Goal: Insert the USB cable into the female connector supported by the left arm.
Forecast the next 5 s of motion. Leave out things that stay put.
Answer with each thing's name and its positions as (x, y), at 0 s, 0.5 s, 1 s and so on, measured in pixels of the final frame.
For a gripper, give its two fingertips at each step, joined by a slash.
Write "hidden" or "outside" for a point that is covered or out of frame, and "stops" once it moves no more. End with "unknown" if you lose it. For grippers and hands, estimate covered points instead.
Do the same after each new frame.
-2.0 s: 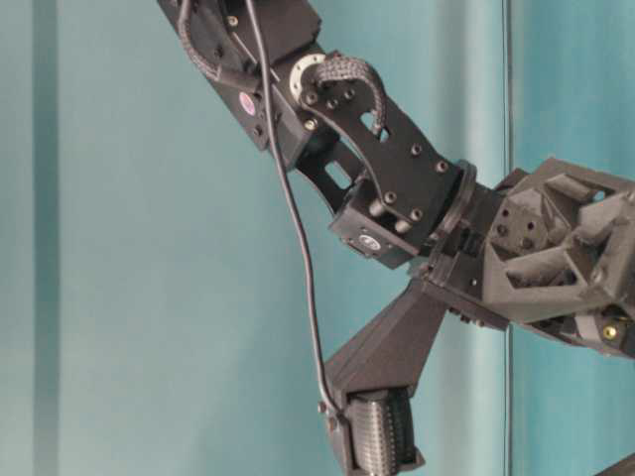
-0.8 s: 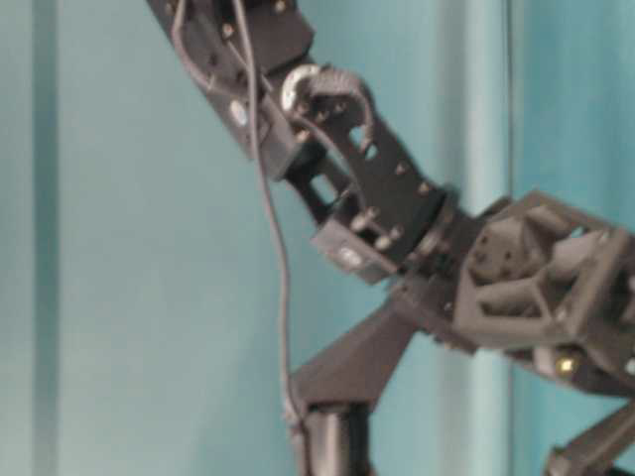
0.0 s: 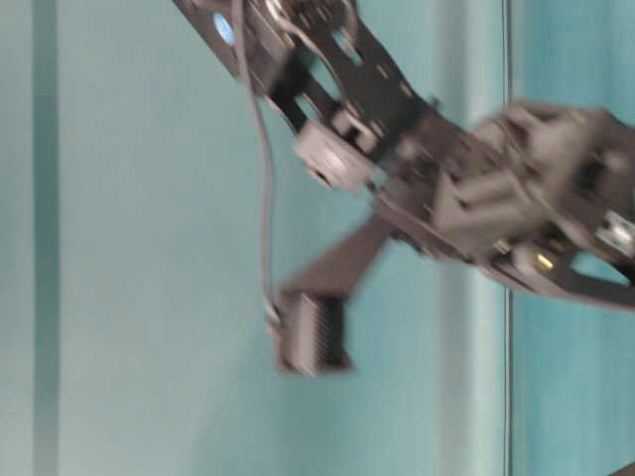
black robot gripper: outside outside outside outside outside outside outside outside outside (589, 150)/(629, 125) (536, 96)/(567, 66)

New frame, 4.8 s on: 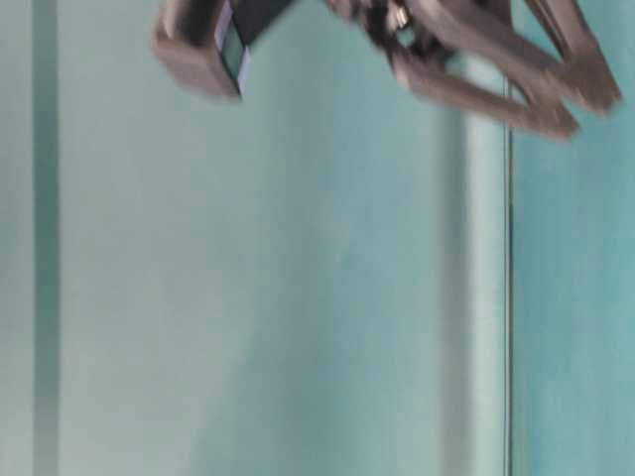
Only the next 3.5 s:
black robot gripper: (573, 132)/(613, 106) (477, 40)/(493, 3) outside outside outside outside outside outside

